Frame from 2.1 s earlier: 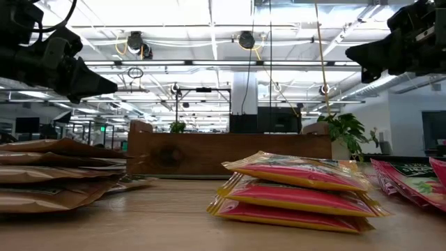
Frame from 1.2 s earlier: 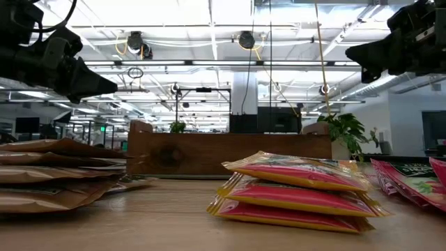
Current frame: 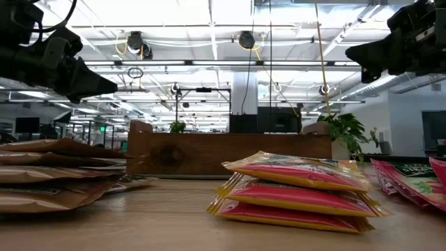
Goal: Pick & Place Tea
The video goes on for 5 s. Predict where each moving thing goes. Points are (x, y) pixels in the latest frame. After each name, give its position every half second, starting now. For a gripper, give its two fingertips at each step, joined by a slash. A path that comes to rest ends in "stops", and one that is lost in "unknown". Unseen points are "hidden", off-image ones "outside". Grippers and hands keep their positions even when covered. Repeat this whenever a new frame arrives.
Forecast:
left gripper: (116, 88)/(114, 86) (116, 88)/(114, 86) (116, 87)/(114, 86) (116, 87)/(114, 86) (116, 91)/(113, 89) (118, 67)/(115, 67) (120, 44)/(117, 44) (139, 29)/(137, 29) outside (322, 0)/(316, 0) outside

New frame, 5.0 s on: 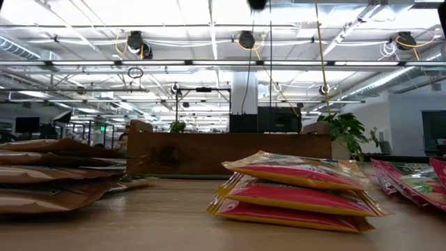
pile of red tea packets: (415, 183) (415, 183) (415, 183) (415, 183) (415, 183) (415, 183) (415, 183) (414, 183) (410, 180) (407, 178) (406, 178)

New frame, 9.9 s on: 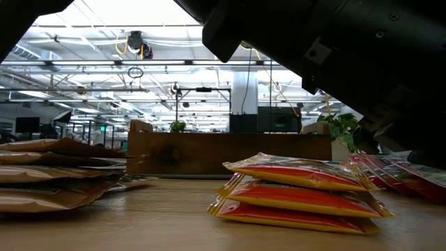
red strawberry tea packet: hidden hidden hidden (438, 74) (435, 85) (432, 96) (421, 102) (404, 98) (400, 93) (408, 69) (420, 33)
left gripper: outside outside outside (443, 47)/(437, 52) (441, 35)/(424, 53) (440, 22)/(411, 54) (436, 38)/(391, 66) (414, 75)/(387, 80) (403, 82)/(395, 80) (413, 56)/(408, 55) (424, 32)/(418, 31)
right gripper: outside outside outside outside outside outside (440, 101)/(440, 98) (431, 105)/(429, 100) (435, 100)/(428, 96) outside outside

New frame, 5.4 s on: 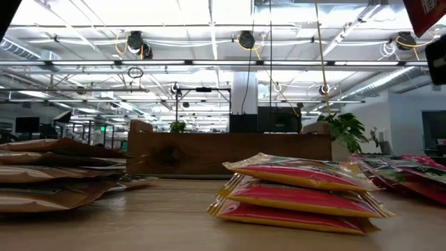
red strawberry tea packet: (429, 6) (429, 10) (429, 14) (425, 20) (420, 26) (392, 37) (292, 57) (289, 92) (285, 123) (281, 134) (279, 135)
left gripper: outside outside outside outside outside outside (175, 36)/(171, 38) (176, 30)/(172, 34) (177, 26)/(174, 32) (182, 32)/(178, 37) (185, 37)/(180, 41)
right gripper: outside outside outside outside outside (408, 22)/(410, 25) (296, 42)/(298, 44) (297, 77)/(299, 79) (296, 109)/(298, 110) (290, 125)/(295, 125) (282, 128)/(293, 125)

